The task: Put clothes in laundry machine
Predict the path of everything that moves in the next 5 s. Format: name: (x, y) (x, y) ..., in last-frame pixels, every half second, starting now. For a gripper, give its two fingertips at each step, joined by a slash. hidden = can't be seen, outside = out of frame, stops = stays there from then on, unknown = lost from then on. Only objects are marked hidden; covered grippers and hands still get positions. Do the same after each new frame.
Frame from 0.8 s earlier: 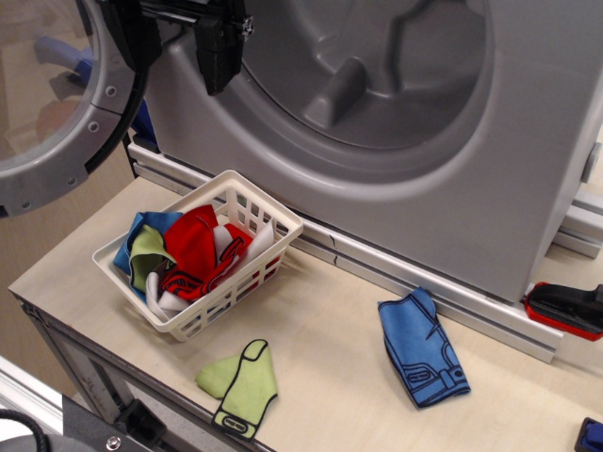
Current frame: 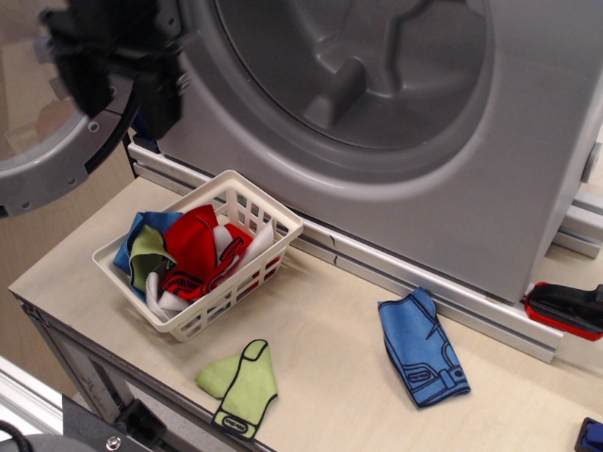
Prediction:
red garment with black trim: (201, 254) (201, 254) (201, 254) (202, 258) (202, 257) (202, 249) (200, 212) (223, 127) (274, 67) (344, 46) (376, 38)
white cloth: (207, 270) (207, 270) (207, 270) (208, 273) (208, 272) (208, 265) (211, 231) (239, 144) (292, 83) (356, 55) (384, 47)
green sock: (151, 258) (151, 258) (151, 258) (153, 267) (156, 271) (163, 265) (171, 240) (202, 158) (258, 99) (321, 69) (354, 68)
black gripper: (92, 114)/(161, 137) (92, 208)/(161, 227) (126, 261)/(200, 265) (143, 279)/(214, 276) (159, 285)/(217, 280) (171, 274)/(205, 273) (180, 234)/(196, 235) (206, 155)/(222, 157) (259, 97)/(274, 99) (329, 66)/(343, 68) (360, 52)/(374, 54)

